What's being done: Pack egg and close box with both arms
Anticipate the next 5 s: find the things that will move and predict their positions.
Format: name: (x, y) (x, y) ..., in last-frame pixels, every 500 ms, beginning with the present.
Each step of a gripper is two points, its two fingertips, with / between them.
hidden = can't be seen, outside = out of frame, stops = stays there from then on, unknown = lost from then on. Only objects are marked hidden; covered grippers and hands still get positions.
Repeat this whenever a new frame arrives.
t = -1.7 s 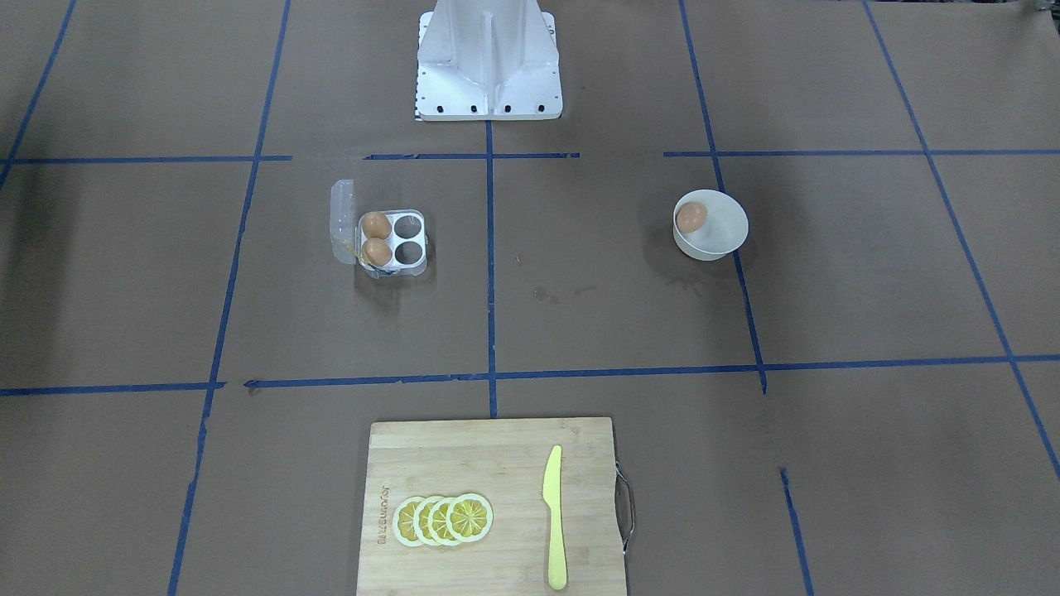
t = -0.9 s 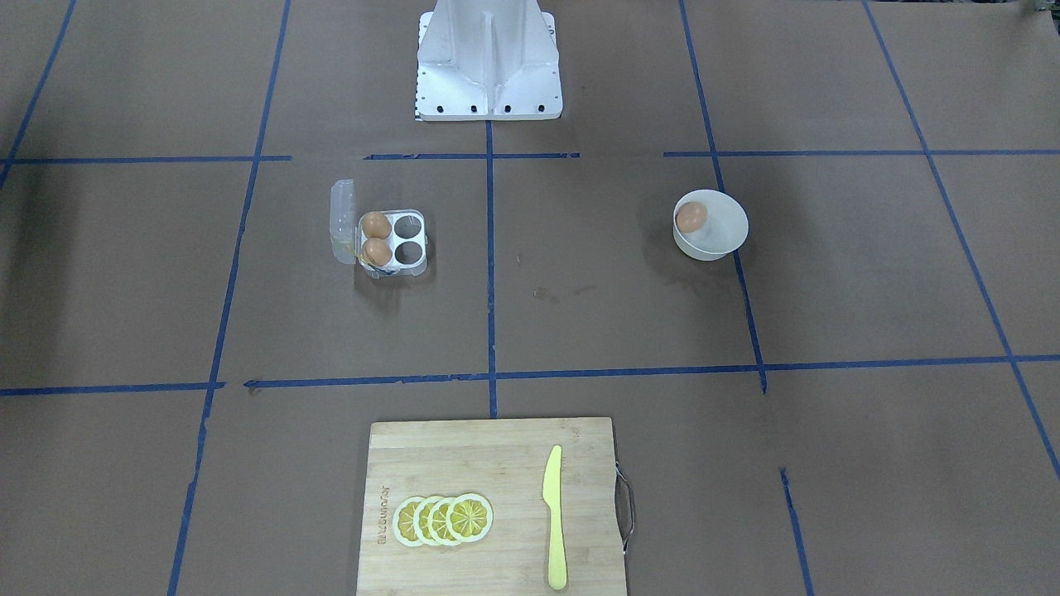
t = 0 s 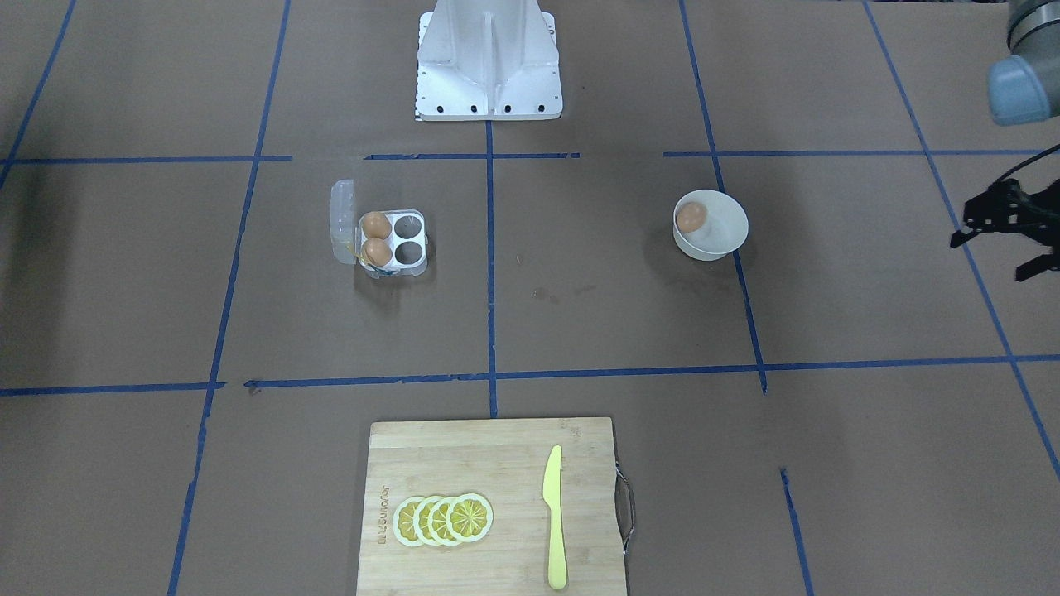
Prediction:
robot's left gripper: (1019, 274)/(958, 244) (851, 261)/(805, 224) (762, 235)/(727, 201) (724, 225)/(697, 197) (715, 229)/(688, 202) (713, 230)/(689, 205) (711, 233)/(687, 208) stops

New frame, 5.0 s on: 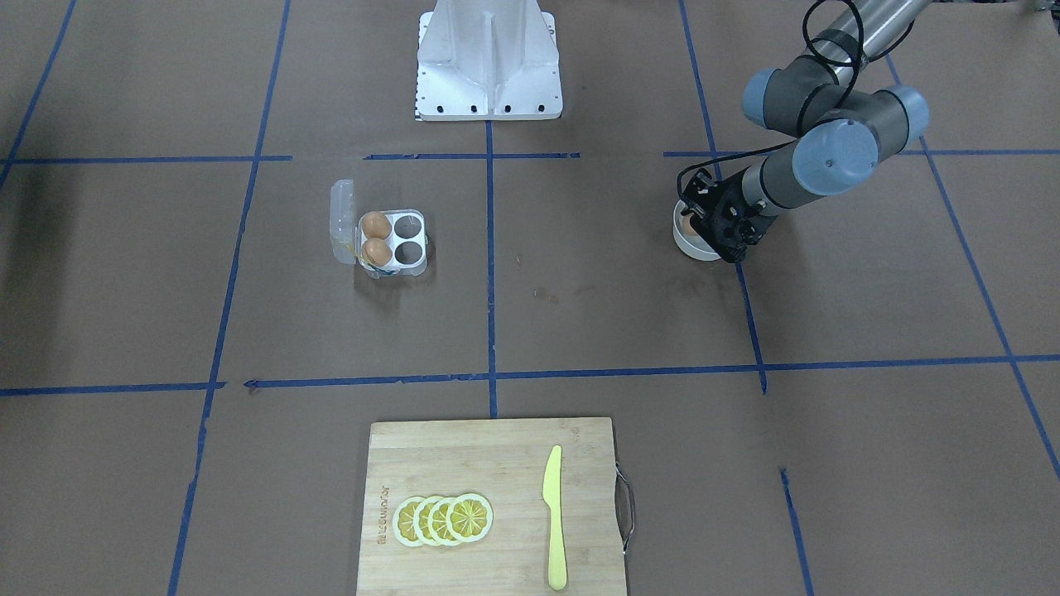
brown egg: (691, 223) (705, 228) (702, 236) (652, 249) (579, 243) (501, 233) (449, 227) (420, 223) (397, 220) stops
robot's left gripper: (704, 236)/(683, 214) (703, 232)/(685, 213) (730, 250)/(708, 230) (673, 260)/(645, 248) (584, 252)/(556, 241) (505, 243)/(477, 231) (448, 235)/(420, 222) (415, 231)/(387, 217) (409, 233)/(382, 220) (409, 231)/(382, 218) (420, 233)/(374, 211)

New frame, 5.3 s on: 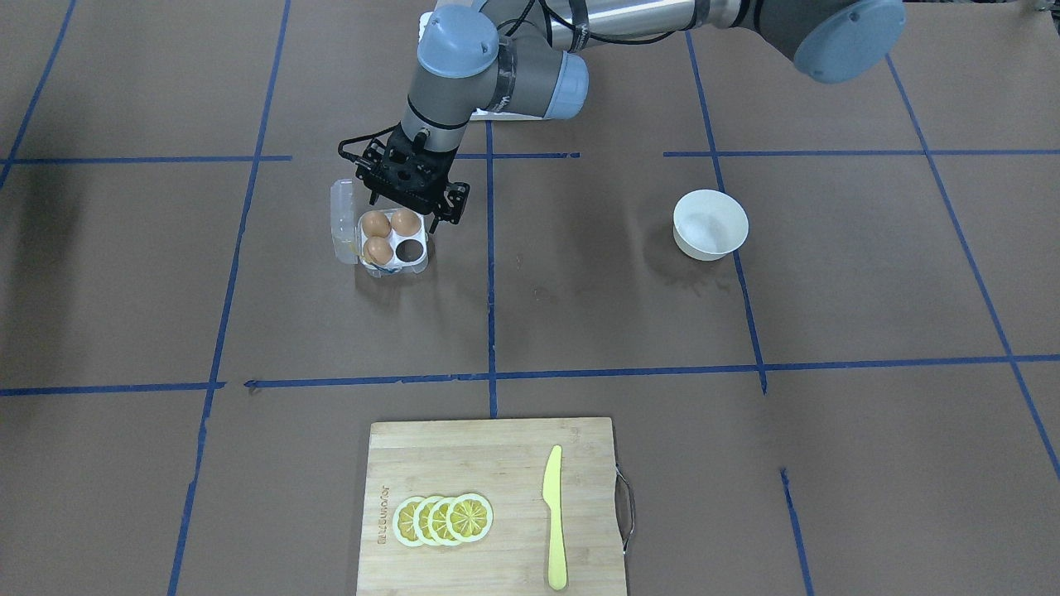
robot's left gripper: (428, 235)/(373, 208) (516, 256)/(459, 233) (610, 287)/(549, 262) (636, 297)/(573, 272) (647, 302)/(584, 278) (723, 315)/(657, 291) (898, 339)/(824, 315) outside/(1003, 290) outside outside outside
robot's right gripper: outside outside (185, 295)/(152, 301) (324, 271)/(324, 272) (425, 227)/(425, 227) (326, 247)/(321, 247) (127, 312)/(73, 313) outside outside outside outside

